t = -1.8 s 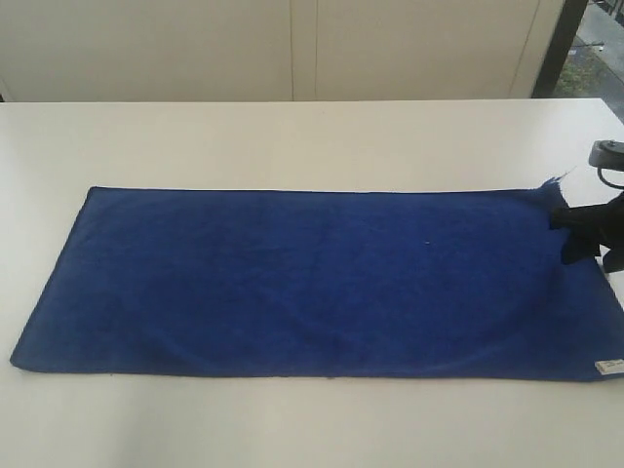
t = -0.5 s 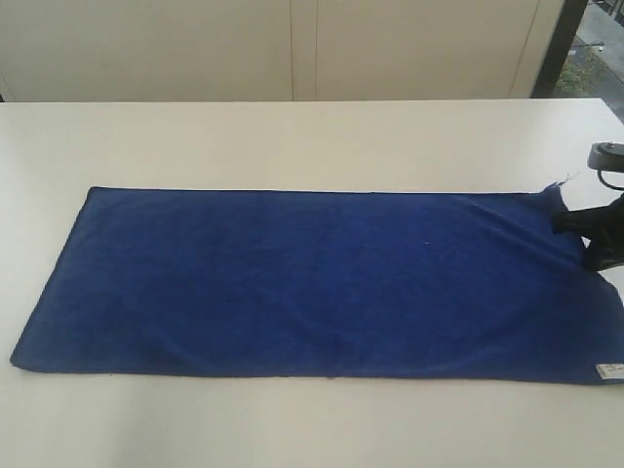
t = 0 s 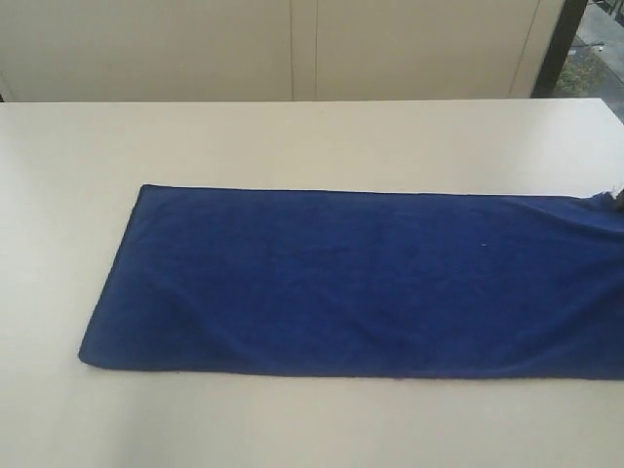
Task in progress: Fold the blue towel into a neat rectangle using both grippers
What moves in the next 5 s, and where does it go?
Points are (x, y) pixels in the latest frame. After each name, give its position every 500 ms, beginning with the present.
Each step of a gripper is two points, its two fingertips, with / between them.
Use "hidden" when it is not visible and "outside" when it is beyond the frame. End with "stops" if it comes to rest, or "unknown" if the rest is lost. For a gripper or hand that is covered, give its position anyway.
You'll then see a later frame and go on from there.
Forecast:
blue towel: (375, 284) (403, 275) (386, 272) (333, 269) (286, 280) (281, 280) (263, 281) (262, 280) (261, 280) (261, 280) (273, 272)
robot's right gripper: outside outside (603, 140)/(604, 140) (383, 90)/(383, 90) (184, 233)/(184, 233) (176, 167)/(176, 166) (135, 231)/(135, 231) (108, 230)/(152, 206) (277, 204)/(301, 177) (296, 257)/(309, 223) (302, 254)/(333, 230)

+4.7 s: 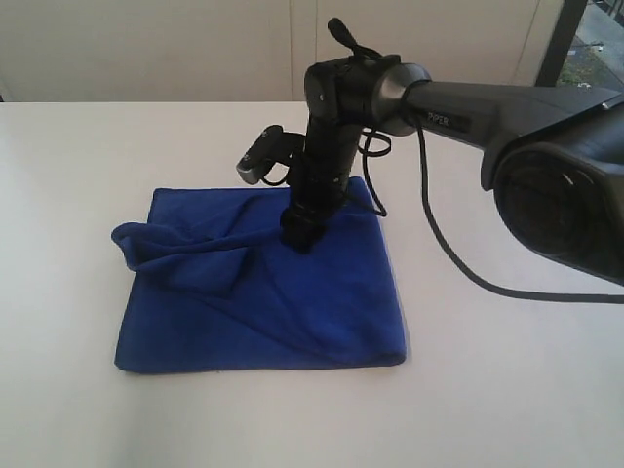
blue towel: (261, 280) (281, 266) (300, 252) (304, 250) (304, 250) (288, 256) (267, 264) (263, 265) (266, 265) (285, 268) (317, 274)
robot's right gripper: (297, 259)/(317, 227) (313, 243)/(351, 227) (340, 232)/(382, 222) (340, 201)/(381, 184) (313, 301)/(353, 277) (267, 323)/(313, 301) (222, 300)/(273, 280) (327, 217)/(370, 197) (353, 248)/(373, 234) (406, 259)/(423, 249) (456, 286)/(475, 276)

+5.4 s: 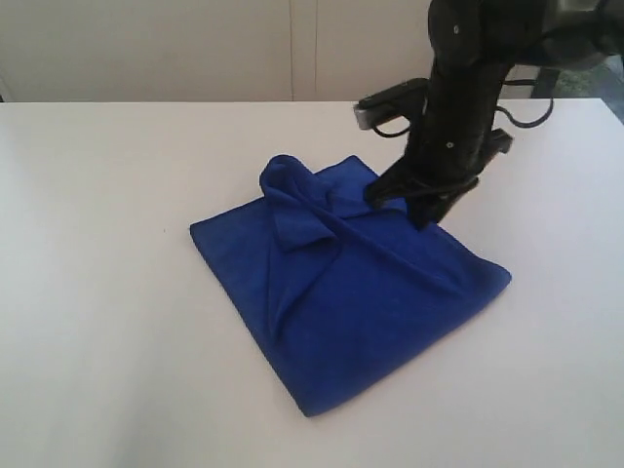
blue towel: (343, 279) (343, 279) (340, 276) (327, 270) (319, 267) (318, 266) (320, 266) (323, 267) stops
robot's right gripper: (413, 228)/(429, 221) (250, 267)/(250, 266) (246, 309)/(246, 309) (221, 280)/(221, 279) (201, 251)/(201, 251) (263, 196)/(263, 196) (394, 257)/(394, 257) (414, 288)/(414, 288) (412, 271)/(412, 271) (408, 180)/(408, 180) (382, 164)/(386, 167)

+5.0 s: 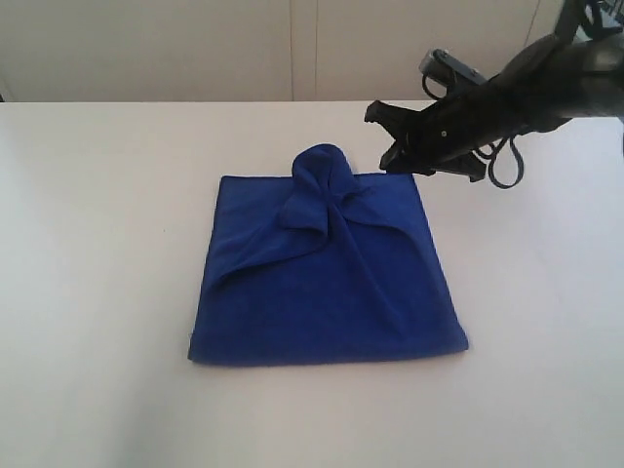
robot's left gripper: outside outside outside outside outside outside outside outside (152, 194)/(154, 192) (269, 222)/(272, 222) (153, 221)/(156, 222)
robot's right gripper: (382, 164)/(386, 167) (365, 176)/(380, 186) (352, 184)/(366, 194) (367, 158)/(368, 159) (400, 159)/(401, 159) stops

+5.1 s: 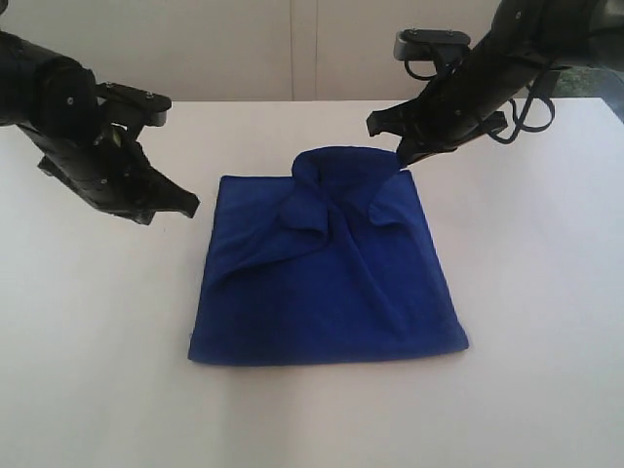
blue towel: (326, 266) (326, 266) (326, 266) (326, 266) (326, 266) (326, 266) (326, 266) (326, 265) (325, 257) (327, 260) (335, 290)
robot's left gripper: (148, 216)/(152, 217) (242, 216)/(245, 215) (287, 208)/(290, 207) (269, 211)/(300, 204) (274, 222)/(304, 213) (282, 208)/(312, 201) (282, 225)/(311, 219) (297, 218)/(301, 217) (247, 158)/(250, 159) (193, 187)/(196, 189) (154, 251)/(157, 257)
robot's right gripper: (402, 159)/(402, 159) (402, 158)/(402, 158) (402, 156)/(402, 156) (402, 156)/(402, 156) (402, 157)/(402, 157) (402, 157)/(402, 157) (402, 157)/(402, 157) (402, 157)/(402, 157) (421, 137)/(421, 137) (475, 163)/(475, 163) (532, 194)/(533, 193)

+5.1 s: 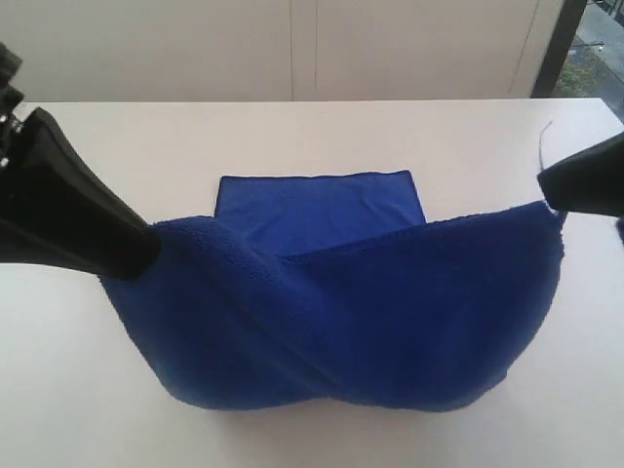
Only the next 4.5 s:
blue towel: (336, 296) (333, 301) (329, 306) (325, 303) (321, 295) (322, 280) (326, 252) (327, 232) (320, 246) (323, 237)
robot's left gripper: (140, 247)/(143, 253) (124, 257)/(126, 263) (157, 216)/(161, 220) (176, 194)/(180, 199) (183, 183)/(187, 188) (189, 158)/(192, 162) (189, 124)/(193, 129) (178, 106)/(182, 111) (185, 117)/(189, 122) (194, 108)/(198, 113)
robot's right gripper: (546, 187)/(547, 187) (544, 180)/(544, 180) (511, 150)/(511, 150) (467, 155)/(468, 155) (461, 149)/(462, 149) (459, 120)/(459, 119) (465, 100)/(466, 99) (473, 73)/(473, 72) (450, 102)/(451, 102) (462, 85)/(462, 85)

